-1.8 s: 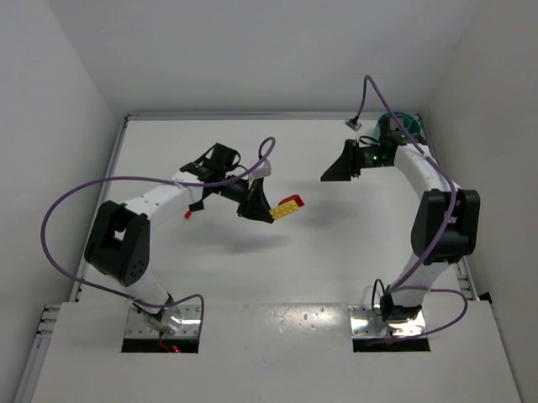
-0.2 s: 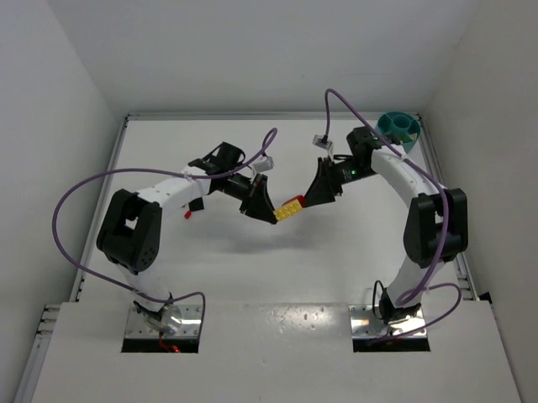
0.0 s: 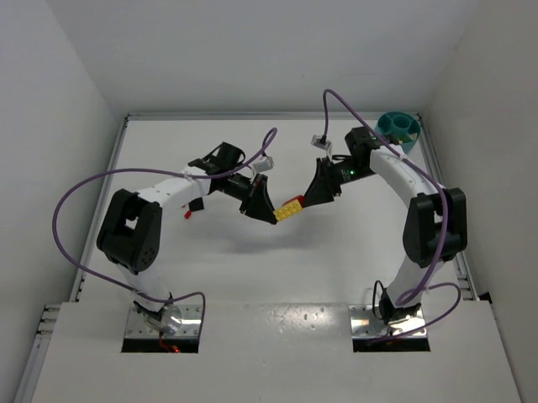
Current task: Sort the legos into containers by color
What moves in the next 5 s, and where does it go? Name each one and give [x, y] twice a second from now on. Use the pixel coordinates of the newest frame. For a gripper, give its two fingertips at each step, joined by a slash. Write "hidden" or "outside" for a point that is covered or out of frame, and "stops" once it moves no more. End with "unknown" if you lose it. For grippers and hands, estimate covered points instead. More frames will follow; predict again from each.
long yellow lego plate: [288, 210] [288, 213] [294, 220] [285, 207] [275, 192] [264, 175] [259, 161] [256, 151] [254, 141] [257, 142] [260, 146]
large red lego brick: [294, 202] [294, 205] [293, 207] [323, 169] [354, 129] [363, 123] [369, 123] [375, 123] [381, 123] [382, 125] [382, 127]
robot's left gripper: [278, 219]/[277, 221] [279, 224]/[278, 225] [284, 230]/[283, 233] [273, 213]/[273, 217] [266, 201]/[267, 204] [252, 187]/[255, 189] [249, 165]/[252, 167] [247, 158]/[250, 160] [248, 158]/[251, 160] stops
robot's right gripper: [303, 205]/[302, 201] [301, 205]/[301, 204] [300, 206]/[300, 205] [319, 143]/[322, 141] [357, 123]/[361, 122] [366, 122]/[370, 121] [374, 126]/[379, 126] [380, 124]/[385, 124] [381, 119]/[386, 120] [383, 115]/[387, 115] [382, 118]/[392, 119]

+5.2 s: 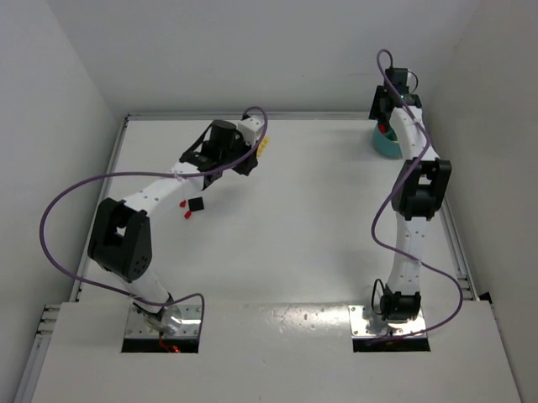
long yellow lego plate: [261, 147] [277, 153] [283, 154] [289, 160] [295, 170] [299, 172] [299, 170] [299, 176] [320, 170] [363, 145] [388, 128]
robot's left gripper: [254, 160]/[257, 162] [273, 168]/[275, 170] [278, 169]/[279, 170] [285, 176]/[285, 176] [289, 183]/[289, 184] [293, 185]/[293, 185] [294, 183]/[293, 183] [294, 183]/[294, 184] [275, 172]/[282, 176] [223, 158]/[248, 161] [226, 161]/[249, 166]
robot's right gripper: [377, 117]/[390, 120] [328, 129]/[337, 132] [321, 134]/[323, 138] [309, 143]/[309, 147] [307, 148]/[306, 152] [306, 157]/[306, 160] [305, 159]/[304, 161] [303, 168]/[304, 168] [318, 167]/[319, 167] [383, 125]/[386, 125] [388, 119]/[391, 119]

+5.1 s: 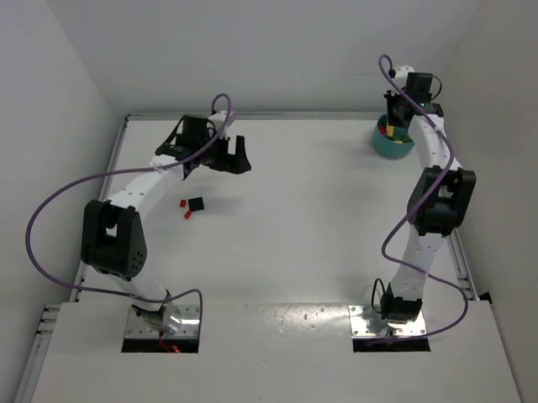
long yellow lego plate: [390, 128] [398, 124] [397, 128] [395, 130] [397, 131] [397, 136] [398, 138] [397, 138] hidden hidden hidden
robot's left gripper: [228, 162]/[250, 167] [231, 166]/[252, 171] [232, 167]/[253, 172] [234, 169]/[254, 174] [234, 170]/[254, 175] [235, 169]/[255, 174] [235, 169]/[255, 174] [185, 177]/[206, 183] [170, 204]/[182, 207] [175, 201]/[186, 203] [177, 202]/[187, 204]
robot's right gripper: [391, 118]/[393, 118] [399, 115]/[402, 114] [398, 116]/[400, 115] [396, 122]/[398, 121] [396, 121]/[399, 120] [397, 127]/[401, 125] [393, 135]/[409, 125] [351, 129]/[366, 122] [326, 157]/[338, 151] stops

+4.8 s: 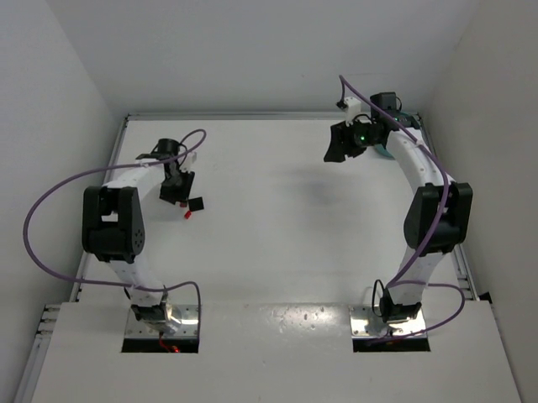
small red lego: [182, 203] [182, 203] [183, 203] [184, 202] hidden [235, 166] [242, 175] [247, 184] [250, 185] hidden hidden
robot's left gripper: [176, 203]/[187, 205] [178, 203]/[187, 205] [179, 204]/[186, 205] [185, 202]/[188, 202] [225, 163]/[226, 162] [236, 166]/[236, 164] [243, 177]/[243, 174] [249, 186]/[249, 183] [251, 186]/[251, 184] stops
robot's right gripper: [325, 159]/[337, 153] [326, 159]/[338, 153] [327, 159]/[339, 153] [320, 161]/[329, 155] [298, 155]/[305, 146] [266, 171]/[270, 159] [252, 191]/[253, 176] [252, 192]/[253, 173] [249, 192]/[251, 177] [250, 191]/[251, 181] [250, 190]/[251, 183]

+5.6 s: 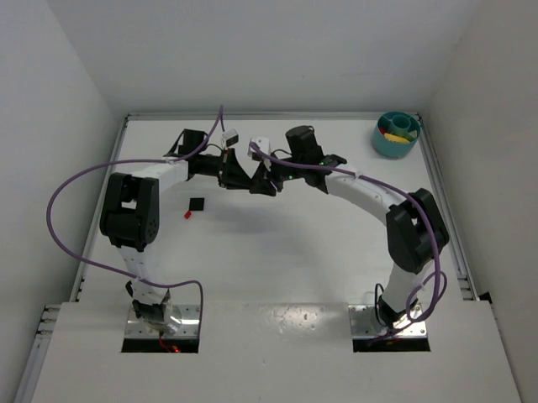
robot's left gripper: [255, 187]/[255, 185] [254, 187]/[255, 184] [254, 188]/[255, 183] [237, 180]/[239, 173] [216, 161]/[228, 163] [213, 159]/[227, 161] [217, 159]/[230, 161] [227, 161]/[245, 168] [225, 155]/[248, 163] [217, 158]/[239, 161] [216, 157]/[238, 158]
robot's right gripper: [250, 190]/[251, 181] [250, 187]/[251, 179] [251, 186]/[252, 181] [260, 187]/[261, 181] [330, 124]/[336, 121] [352, 105]/[358, 103] [368, 111]/[373, 110] [382, 109]/[387, 108] [386, 111]/[392, 110] [385, 114]/[391, 113] [381, 125]/[387, 124]

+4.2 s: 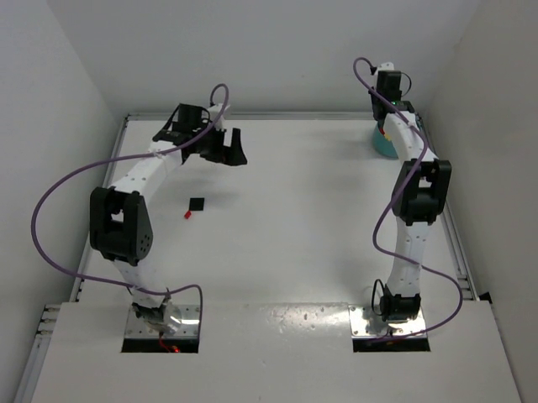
small red lego: [187, 215] [187, 215] [187, 215] [187, 215] hidden hidden hidden hidden [190, 213] [206, 201] [221, 188]
robot's left gripper: [226, 156]/[246, 161] [216, 157]/[238, 159] [216, 157]/[238, 158] [215, 157]/[238, 158] [206, 177]/[218, 183] [181, 213]/[190, 217] [183, 219]/[192, 222] [180, 216]/[190, 220] [189, 216]/[191, 217] [218, 171]/[219, 171] [226, 175]/[226, 174]
robot's right gripper: [386, 112]/[392, 111] [383, 121]/[389, 119] [382, 124]/[388, 122] [379, 123]/[394, 120] [347, 137]/[359, 133] [329, 145]/[341, 141] [328, 147]/[339, 143] [329, 146]/[340, 142] [328, 146]/[339, 142] [299, 152]/[308, 147] [257, 167]/[265, 153]

